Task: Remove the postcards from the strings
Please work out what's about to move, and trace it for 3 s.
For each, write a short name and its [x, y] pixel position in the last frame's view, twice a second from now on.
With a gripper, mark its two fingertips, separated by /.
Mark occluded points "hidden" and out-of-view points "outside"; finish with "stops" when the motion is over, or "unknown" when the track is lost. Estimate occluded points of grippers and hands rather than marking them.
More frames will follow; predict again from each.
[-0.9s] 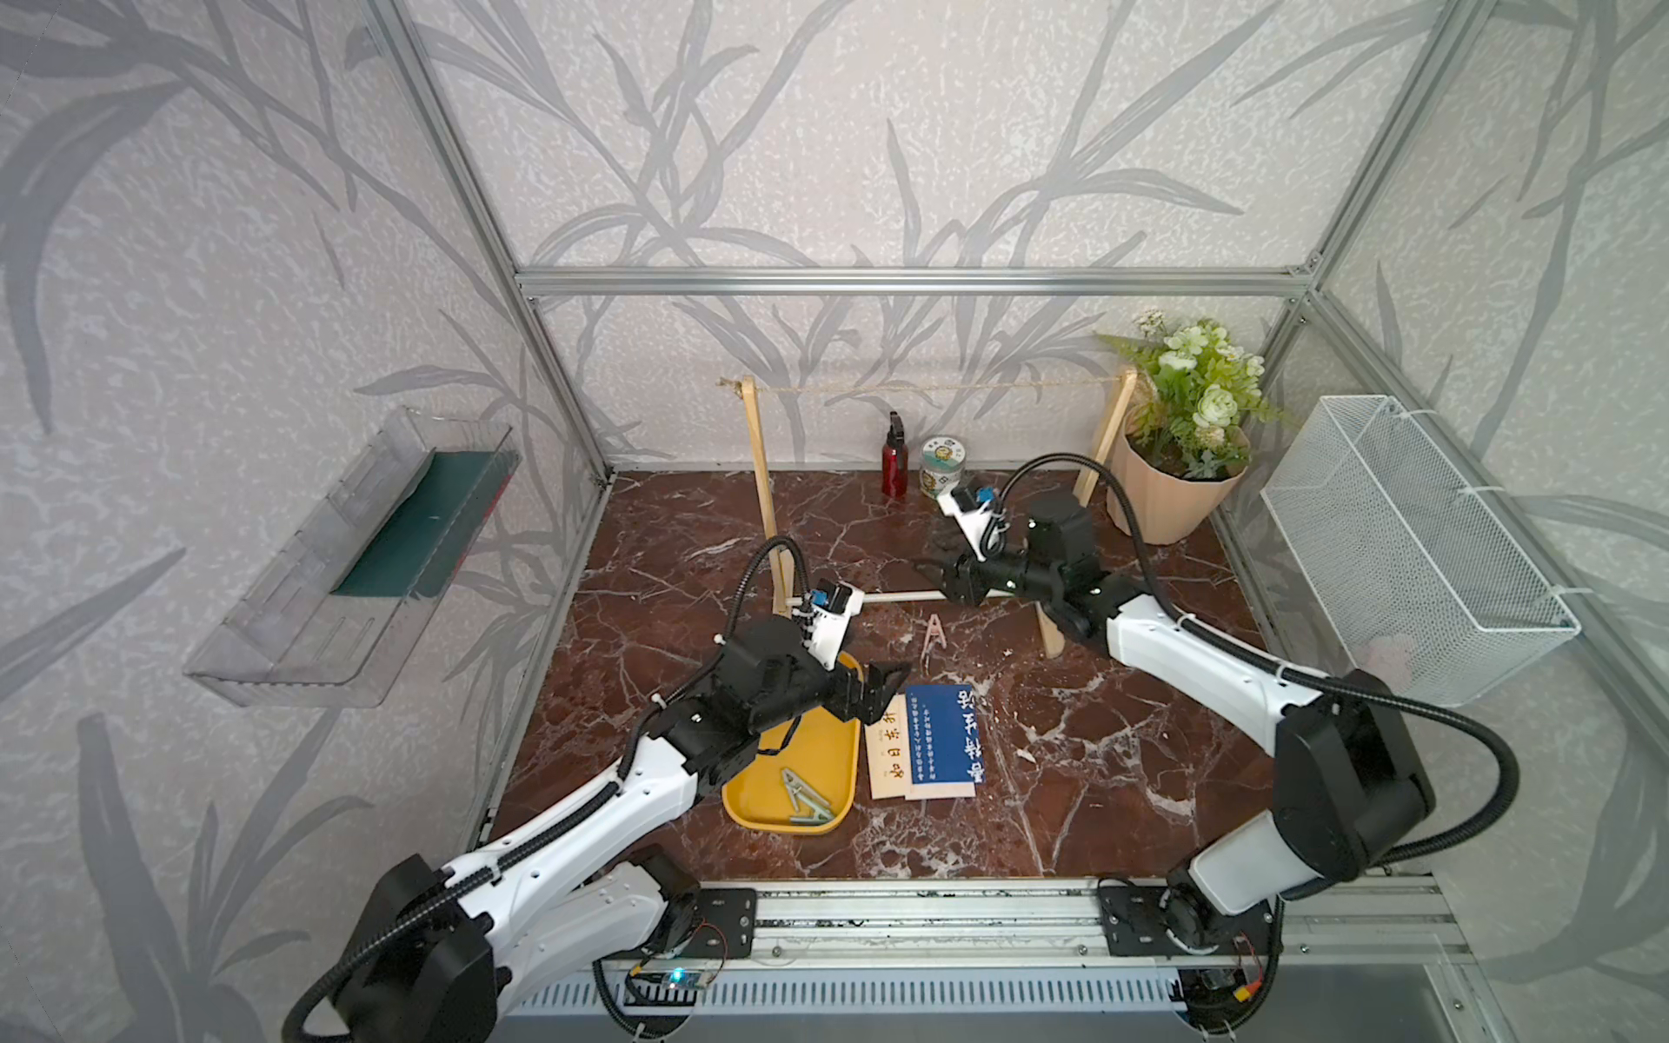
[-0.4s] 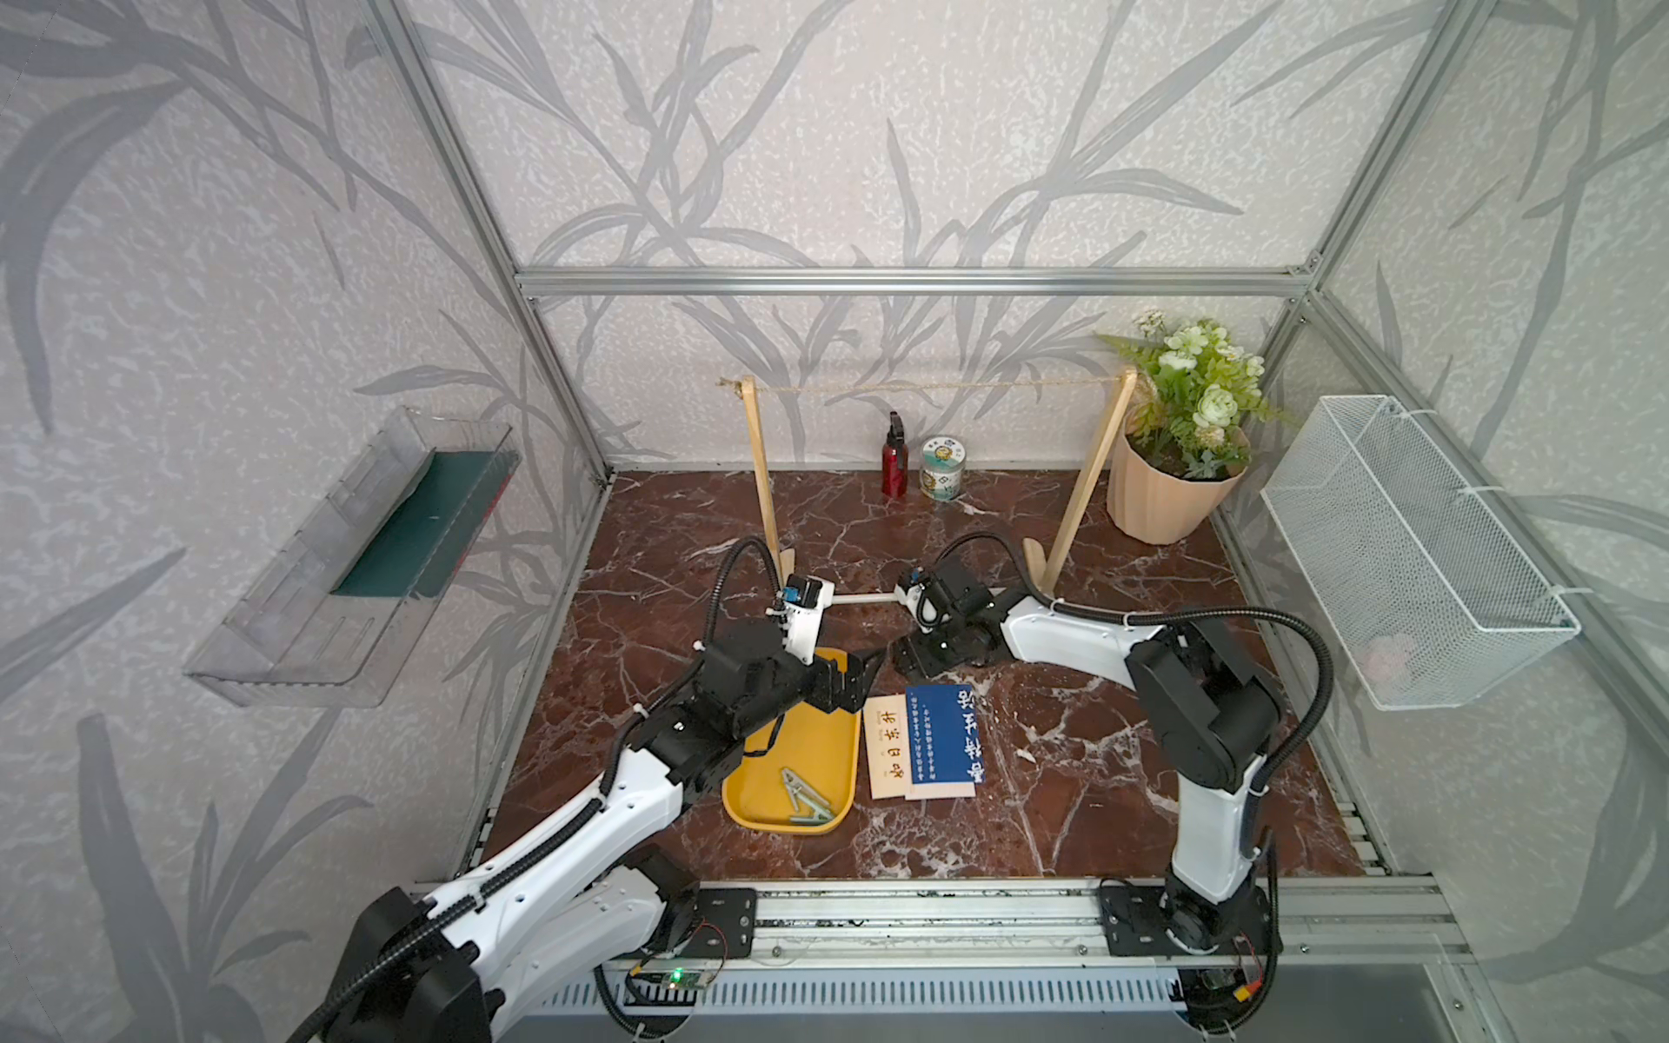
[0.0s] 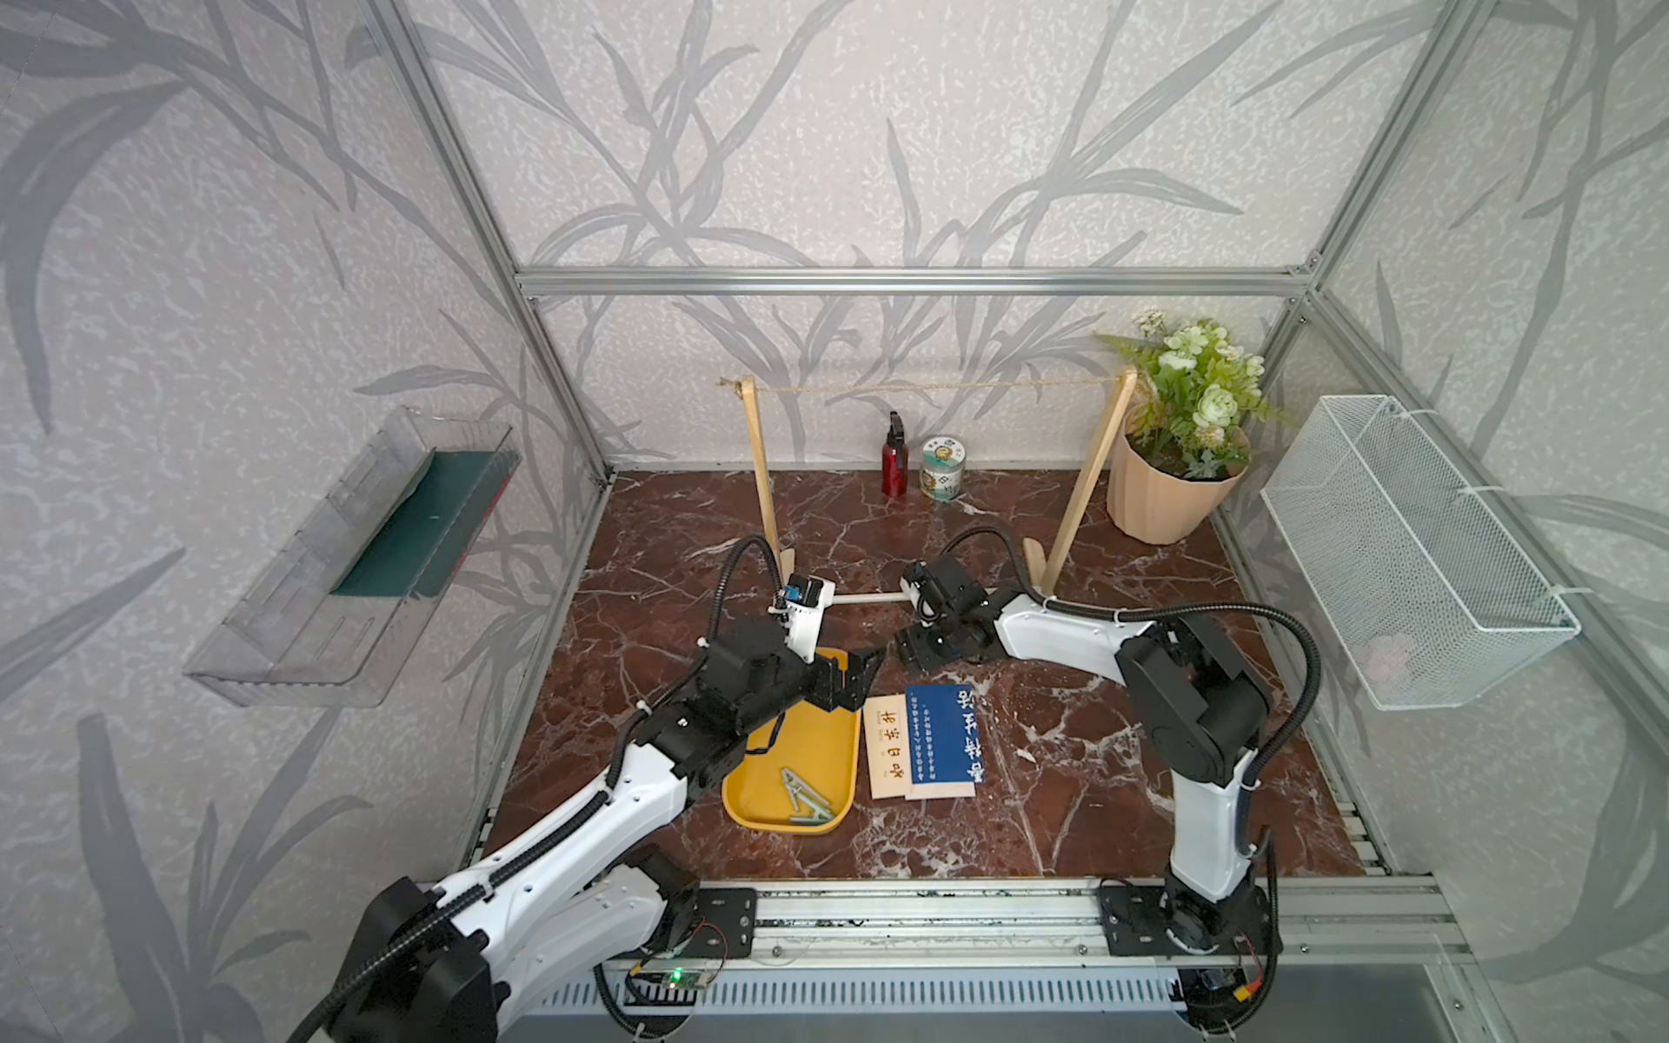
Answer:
pink clothespin: hidden hidden hidden [832, 662] hidden [798, 746] [798, 746]
robot's left gripper: [825, 628]/[882, 651] [825, 629]/[882, 652] [822, 623]/[879, 646] [748, 612]/[817, 618] [597, 664]/[671, 633] [598, 659]/[664, 632] [626, 635]/[690, 613]
robot's right gripper: [900, 656]/[941, 640] [903, 625]/[947, 607] [923, 641]/[939, 635] [885, 653]/[898, 646] [800, 743]/[841, 699] [1006, 607]/[1075, 586] [1097, 637]/[1166, 635]

